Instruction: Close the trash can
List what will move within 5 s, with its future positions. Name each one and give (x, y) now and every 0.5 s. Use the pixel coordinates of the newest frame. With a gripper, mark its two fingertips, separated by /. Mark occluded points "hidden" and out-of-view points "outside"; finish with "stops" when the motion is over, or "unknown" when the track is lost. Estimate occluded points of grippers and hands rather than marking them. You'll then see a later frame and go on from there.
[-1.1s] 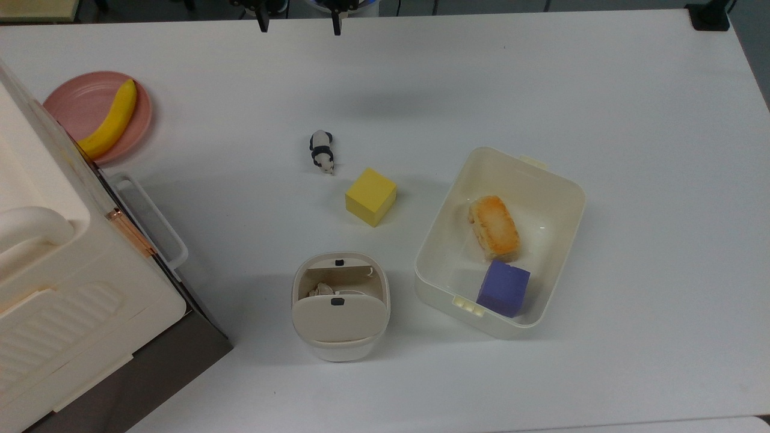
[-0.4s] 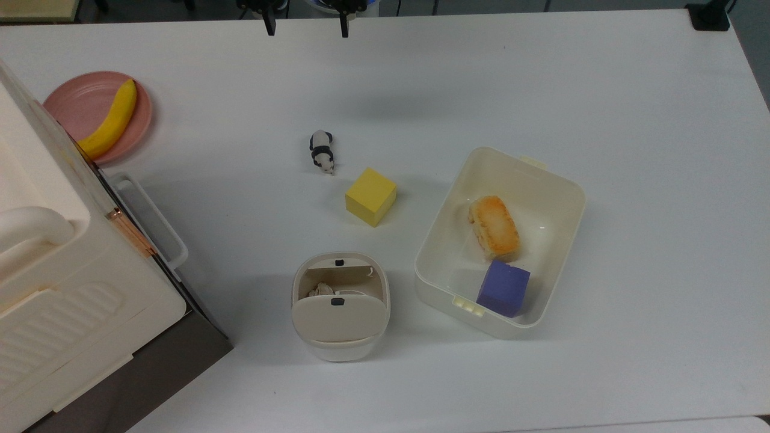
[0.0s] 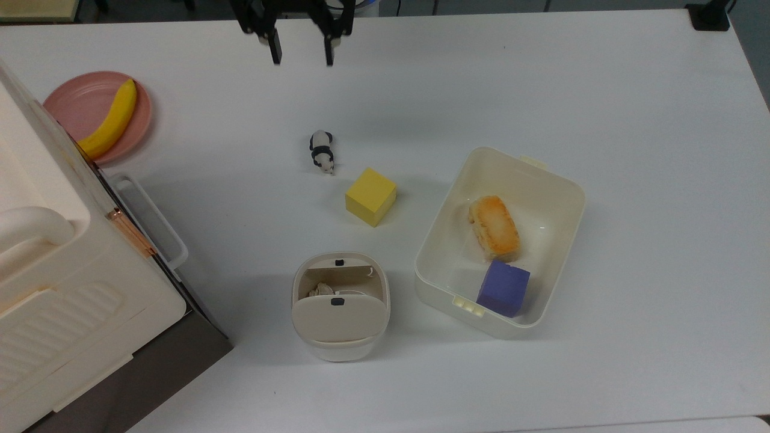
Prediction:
white trash can lid: (340, 319) (340, 319) (340, 319) (340, 319) (340, 319) (340, 319) (340, 319) (340, 313) (339, 304) (339, 298) (340, 297)
gripper: (280, 70)/(326, 71) (299, 107)/(300, 108) (312, 171)/(313, 171) (329, 246)/(330, 246) (330, 291)/(331, 291) (333, 310)/(333, 310) (333, 314)/(334, 314) (333, 312)/(333, 312) (335, 293)/(335, 293) (340, 279)/(341, 278) (341, 277)/(342, 277)

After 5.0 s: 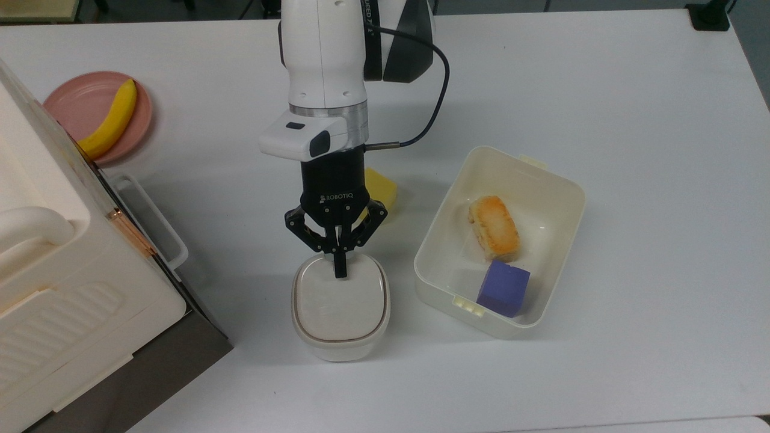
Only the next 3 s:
gripper: (341, 277)/(342, 277) (343, 276)/(343, 276) (342, 274)/(343, 274) (340, 188)/(348, 186) (310, 72)/(366, 64) (280, 26)/(346, 29) (271, 26)/(336, 27)

